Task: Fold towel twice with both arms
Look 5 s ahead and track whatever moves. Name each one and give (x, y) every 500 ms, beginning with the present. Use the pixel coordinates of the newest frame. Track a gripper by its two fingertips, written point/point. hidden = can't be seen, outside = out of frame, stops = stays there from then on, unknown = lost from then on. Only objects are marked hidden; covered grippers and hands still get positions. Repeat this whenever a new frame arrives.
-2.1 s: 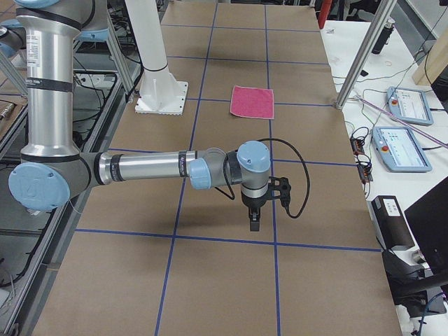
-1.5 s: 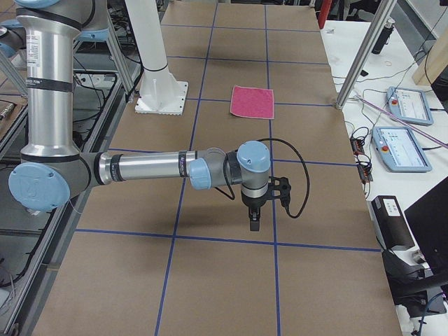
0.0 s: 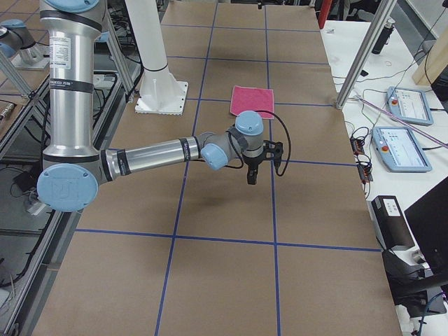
robot's left gripper: (262, 5)/(259, 9) (260, 25)/(261, 28) (252, 45)/(257, 48) (242, 63)/(249, 65) (236, 76)/(243, 78) (236, 82)/(240, 83) (236, 83)/(239, 85) (236, 85)/(239, 87) stops
robot's right gripper: (257, 163)/(254, 182) (254, 139)/(248, 157) (253, 118)/(244, 133) (251, 104)/(240, 116) (244, 100)/(234, 111) (241, 100)/(231, 111) (241, 100)/(231, 111) (241, 100)/(231, 111) (241, 101)/(231, 112) (235, 105)/(224, 116) (229, 108)/(219, 118)

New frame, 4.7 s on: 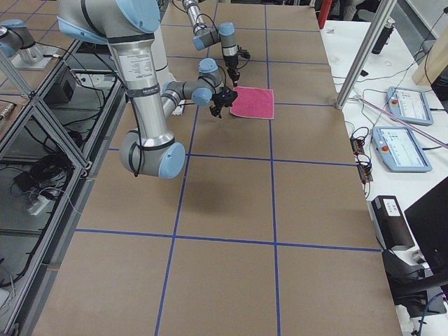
robot's left gripper: (236, 87)/(236, 87) (236, 87)/(236, 87) (235, 87)/(235, 87) (236, 87)/(236, 87) (236, 87)/(236, 87) (235, 86)/(235, 86) (234, 85)/(234, 85) (230, 79)/(230, 79) (232, 80)/(232, 80) (240, 82)/(240, 82) (247, 81)/(247, 81)
robot's right gripper: (231, 107)/(221, 117) (229, 109)/(221, 118) (231, 109)/(224, 117) (232, 111)/(226, 117) (231, 112)/(228, 115) (231, 112)/(231, 112) (231, 108)/(231, 108) (225, 102)/(225, 102) (229, 105)/(229, 105) (238, 108)/(238, 108) (241, 109)/(241, 109)

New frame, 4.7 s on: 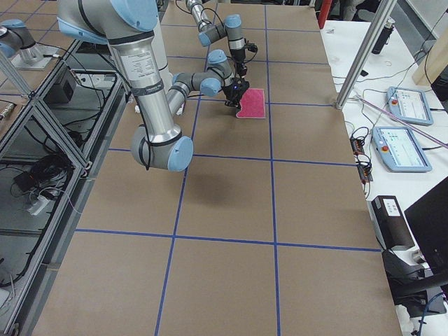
robot's left gripper: (243, 82)/(243, 82) (248, 80)/(248, 80) (252, 82)/(252, 82) (255, 82)/(255, 82) (257, 83)/(257, 83) (257, 83)/(257, 83) (260, 83)/(260, 83) (262, 84)/(262, 84) (264, 80)/(269, 83) (264, 77)/(272, 81) (259, 80)/(266, 83)
robot's right gripper: (239, 108)/(239, 108) (242, 109)/(242, 109) (246, 109)/(246, 109) (249, 109)/(249, 109) (251, 110)/(251, 110) (255, 109)/(255, 109) (256, 109)/(256, 109) (257, 109)/(257, 109) (267, 113)/(266, 113) (276, 104)/(269, 113) (278, 107)/(272, 120)

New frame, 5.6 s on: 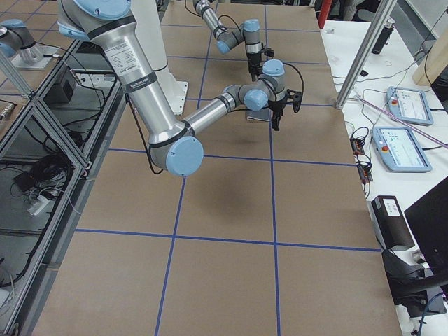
pink and grey towel: (258, 105) (258, 105) (258, 105) (258, 105) (258, 105) (258, 104) (257, 103) (256, 96) (254, 91) stops
robot's left gripper: (253, 82)/(259, 86) (249, 86)/(254, 90) (249, 88)/(252, 91) (248, 88)/(252, 90) (249, 88)/(251, 90) (249, 89)/(250, 90) (250, 88)/(250, 88) (249, 79)/(249, 79) (250, 73)/(250, 73) (250, 74)/(250, 74) (250, 77)/(250, 77)

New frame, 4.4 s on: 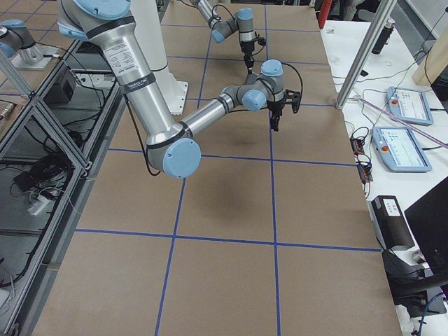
pink and grey towel: (254, 90) (254, 92) (253, 93) (253, 95) (253, 97) (253, 98) stops
robot's left gripper: (250, 74)/(250, 74) (251, 77)/(251, 77) (249, 83)/(249, 83) (248, 89)/(248, 89) (251, 93)/(251, 93) (252, 95)/(252, 96) (253, 99)/(253, 99) (252, 97)/(255, 100) (256, 86)/(260, 91) (258, 58)/(258, 68) (263, 32)/(260, 42)
robot's right gripper: (280, 116)/(276, 130) (279, 116)/(276, 130) (279, 117)/(276, 131) (279, 117)/(276, 131) (279, 117)/(276, 131) (279, 117)/(276, 131) (279, 117)/(276, 131) (279, 116)/(276, 131) (282, 121)/(279, 136) (280, 136)/(279, 152) (272, 165)/(277, 183)

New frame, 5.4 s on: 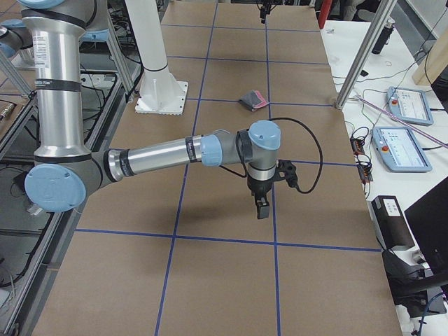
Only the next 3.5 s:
robot's left gripper: (267, 15)/(263, 24) outside/(259, 1) outside outside stops
robot's right gripper: (256, 194)/(261, 215) (230, 220)/(233, 245) (230, 221)/(230, 247) (232, 222)/(231, 247) stops

